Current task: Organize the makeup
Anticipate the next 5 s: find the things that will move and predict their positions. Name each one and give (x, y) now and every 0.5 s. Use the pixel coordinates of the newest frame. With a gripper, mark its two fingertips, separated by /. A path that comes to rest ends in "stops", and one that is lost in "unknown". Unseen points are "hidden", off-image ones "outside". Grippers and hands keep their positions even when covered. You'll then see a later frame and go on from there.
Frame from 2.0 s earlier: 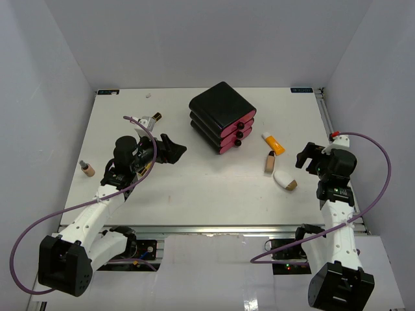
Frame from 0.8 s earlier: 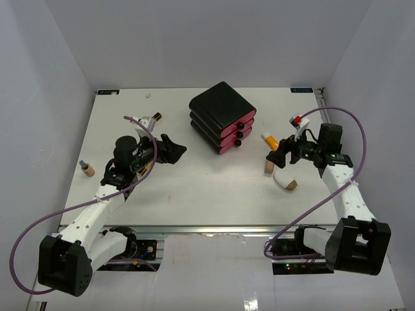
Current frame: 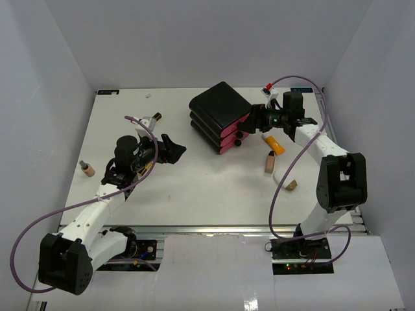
pink top drawer: (228, 113) (228, 113) (231, 116) (239, 126) (241, 128) stops
robot's left gripper: (169, 144)/(185, 148) (169, 144)/(185, 148) (169, 144)/(185, 148) (169, 144)/(185, 148) (168, 144)/(185, 148) (168, 145)/(184, 148) (170, 148)/(186, 151) (170, 158)/(188, 160) (160, 162)/(179, 163) (141, 158)/(158, 160) (140, 165)/(154, 165)
robot's right gripper: (237, 128)/(248, 125) (236, 126)/(243, 125) (240, 130)/(244, 129) (249, 142)/(253, 141) (247, 145)/(259, 140) (256, 153)/(266, 144) (271, 172)/(283, 161) (280, 168)/(296, 161) (282, 165)/(299, 160) stops

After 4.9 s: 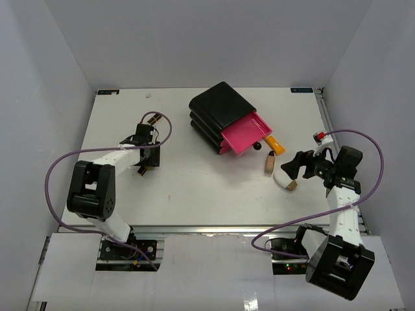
black and gold lipstick: (145, 169) (149, 168) (176, 163) hidden hidden (252, 139) stops
robot's left gripper: (140, 164)/(154, 165) (146, 166)/(153, 166) (171, 159)/(177, 160) (238, 127)/(243, 130) (247, 130)/(252, 133) (249, 120)/(261, 128) (177, 103)/(191, 105) (144, 129)/(162, 127) (145, 119)/(161, 118) (149, 119)/(156, 119) (155, 125)/(159, 124)
robot's right gripper: (282, 165)/(299, 160) (282, 165)/(298, 160) (282, 165)/(299, 160) (283, 165)/(300, 160) (285, 164)/(302, 160) (286, 164)/(304, 160) (281, 171)/(295, 162) (279, 174)/(292, 163) stops

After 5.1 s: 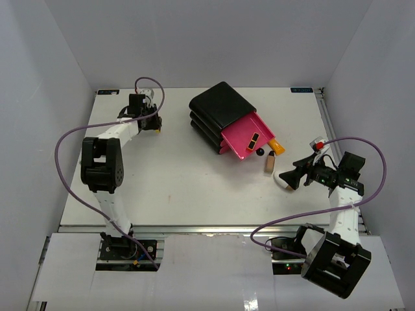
black and gold lipstick: (158, 125) (216, 131) (244, 136) stops
robot's left gripper: (156, 124)/(161, 123) (212, 132)/(217, 134) (243, 138)/(248, 141) (244, 133)/(249, 136) (240, 132)/(251, 138) (214, 123)/(232, 134) (157, 150)/(178, 156) stops
robot's right gripper: (280, 174)/(293, 163) (281, 173)/(295, 163) (282, 173)/(296, 163) (282, 173)/(296, 163) (283, 173)/(297, 163) (284, 173)/(298, 164) (278, 171)/(295, 164) (274, 160)/(291, 160) (270, 163)/(280, 157) (268, 162)/(269, 161) (261, 160)/(262, 160)

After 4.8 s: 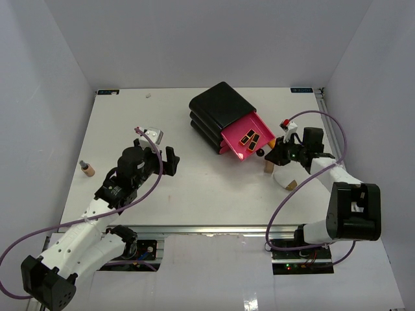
pink top drawer: (246, 133) (246, 133) (243, 128) (234, 120) (226, 113) stops
pink middle drawer: (228, 122) (228, 122) (228, 122) (227, 122) (226, 122) (226, 122) (226, 122) (226, 122) (228, 126) (236, 137) (238, 139)
robot's right gripper: (265, 157)/(266, 157) (258, 159)/(259, 159) (253, 147)/(254, 147) (247, 129)/(247, 129) (242, 122)/(244, 122) (244, 132)/(249, 132) (236, 141)/(242, 142) (233, 136)/(238, 138) (233, 135)/(237, 136) (244, 152)/(247, 152) (248, 156)/(256, 155)

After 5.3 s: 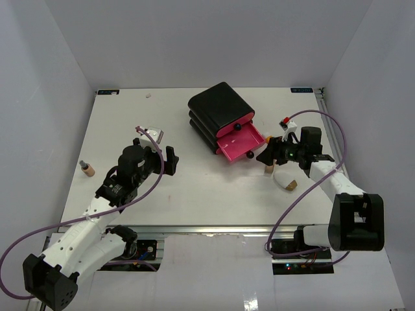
beige foundation bottle with black cap: (270, 163) (270, 163) (270, 163) (270, 161) (276, 146) (259, 133) (251, 132) (250, 132) (251, 136) stops
robot's left gripper: (157, 151)/(178, 157) (158, 151)/(178, 158) (158, 151)/(178, 158) (158, 151)/(178, 158) (158, 151)/(178, 158) (158, 151)/(178, 158) (158, 151)/(178, 158) (158, 151)/(179, 158) (157, 152)/(178, 158) (132, 151)/(152, 145) (100, 182)/(113, 167)
robot's right gripper: (256, 157)/(267, 155) (269, 164)/(282, 163) (263, 164)/(276, 164) (266, 165)/(274, 165) (276, 151)/(284, 151) (258, 137)/(263, 132) (253, 139)/(258, 134) (252, 140)/(258, 136) (250, 141)/(261, 132) (260, 166)/(265, 154) (264, 164)/(269, 152)

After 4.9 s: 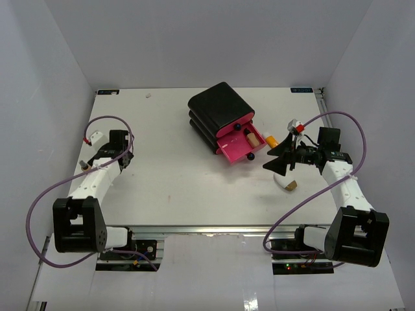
small round foundation pump bottle: (87, 168) hidden hidden hidden hidden hidden hidden hidden hidden hidden (237, 151)
robot's left gripper: (105, 174)/(120, 160) (89, 187)/(100, 172) (85, 178)/(95, 165) (84, 176)/(94, 163) (83, 175)/(92, 164) (84, 173)/(89, 166) (100, 158)/(106, 151) (185, 144)/(193, 143) (225, 151)/(234, 154) (231, 147)/(240, 150) (231, 143)/(244, 149)
robot's right gripper: (263, 165)/(267, 152) (270, 161)/(275, 150) (272, 161)/(277, 150) (273, 161)/(278, 150) (274, 160)/(279, 150) (275, 160)/(279, 150) (276, 160)/(280, 150) (276, 160)/(281, 150) (278, 159)/(283, 149) stops

